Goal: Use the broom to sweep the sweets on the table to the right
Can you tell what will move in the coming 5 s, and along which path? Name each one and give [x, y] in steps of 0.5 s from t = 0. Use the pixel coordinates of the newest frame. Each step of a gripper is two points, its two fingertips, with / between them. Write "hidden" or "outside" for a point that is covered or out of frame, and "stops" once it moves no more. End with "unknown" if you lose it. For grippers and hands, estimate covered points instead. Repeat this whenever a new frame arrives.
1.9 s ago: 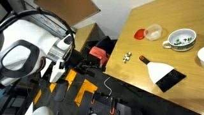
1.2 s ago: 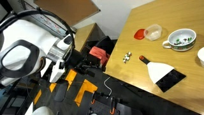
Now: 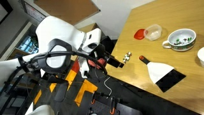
gripper: [123, 65]/[114, 58] [121, 65]/[114, 57] [119, 65]/[117, 53] [127, 64]/[128, 51] [128, 63]/[131, 51] [131, 62]/[138, 50] [132, 66]/[140, 56] [134, 66]/[141, 56] [134, 66]/[142, 56] [139, 64]/[146, 54] [142, 63]/[149, 54]

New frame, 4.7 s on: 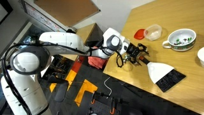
white hand broom with black bristles: [163, 74] [163, 74] [163, 74] [163, 74] [164, 73] [166, 72] [165, 70] [161, 68] [152, 61] [141, 54] [133, 54]
gripper: [140, 63]/[148, 54] [142, 64]/[150, 55] [144, 66]/[152, 57] [145, 66]/[153, 58] [148, 64]/[153, 60] [149, 64]/[153, 61] [147, 64]/[149, 60] [142, 64]/[143, 60] [135, 62]/[135, 58] [125, 60]/[124, 57] [119, 61]/[117, 59]

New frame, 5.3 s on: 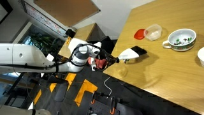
white hand broom with black bristles: [130, 54] [124, 53] [117, 51] [114, 51] [113, 52] [112, 53] [114, 52] [115, 52] [118, 53] [122, 54] [126, 55]
gripper: [118, 61]/[117, 60] [117, 57]/[114, 56] [111, 56]/[108, 57] [109, 56]/[106, 58] [109, 57]/[107, 59] [112, 56]/[109, 59] [115, 54]/[112, 57] [116, 55]/[113, 58] [120, 53]/[118, 57] [124, 55]/[122, 59] [131, 58]/[128, 62]

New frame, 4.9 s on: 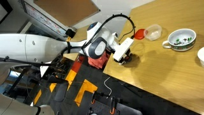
white hand broom with black bristles: [126, 55] [132, 58] [139, 61] [137, 59] [125, 50] [121, 47] [127, 50] [133, 54] [141, 60] [147, 64] [137, 57]
gripper: [130, 58]/[127, 61] [137, 60]/[134, 64] [146, 64]/[142, 68] [141, 62]/[137, 67] [126, 51]/[123, 55] [125, 48]/[121, 52] [131, 52]/[127, 55] [139, 57]/[135, 61] [147, 63]/[143, 67] [155, 69]/[151, 73] [148, 64]/[144, 68]

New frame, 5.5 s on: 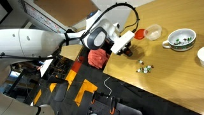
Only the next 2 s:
white hand broom with black bristles: [126, 48] [122, 45] [126, 47] [127, 47] [128, 48]
gripper: [130, 51]/[126, 54] [125, 47]/[122, 50] [129, 52]/[126, 54] [131, 57]/[126, 58] [128, 49]/[119, 53]

